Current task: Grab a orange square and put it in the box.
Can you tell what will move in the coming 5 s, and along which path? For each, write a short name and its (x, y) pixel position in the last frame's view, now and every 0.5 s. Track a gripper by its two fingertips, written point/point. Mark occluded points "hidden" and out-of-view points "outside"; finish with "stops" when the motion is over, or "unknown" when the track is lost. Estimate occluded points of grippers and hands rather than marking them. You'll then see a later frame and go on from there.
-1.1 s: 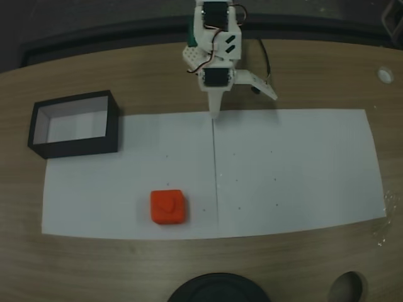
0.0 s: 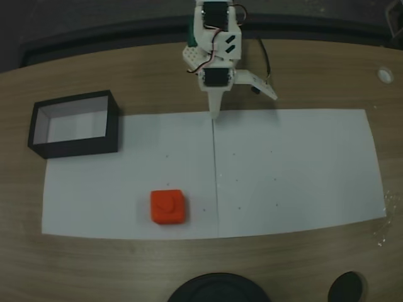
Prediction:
orange block: (168, 207) (168, 207) (168, 207) (168, 207) (168, 207) (149, 197) (102, 172) (54, 147) (40, 130) (49, 126) (54, 127)
gripper: (215, 121)/(215, 121) (215, 123)/(215, 123) (209, 130)/(210, 130) (207, 119)/(204, 105) (198, 169)/(189, 195) (174, 200)/(162, 233) (170, 203)/(164, 221) (107, 191)/(95, 206) (24, 113)/(10, 118) (40, 122)/(27, 128) (41, 124)/(14, 139)

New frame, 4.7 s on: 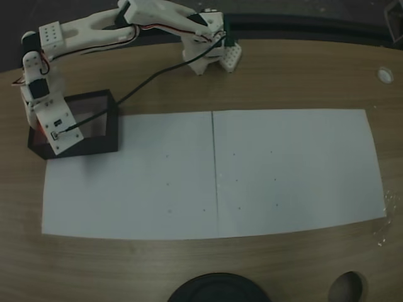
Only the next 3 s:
gripper: (43, 123)/(30, 129) (30, 120)/(7, 129) (179, 86)/(179, 86) outside outside (219, 31)/(219, 31) (223, 127)/(223, 127)

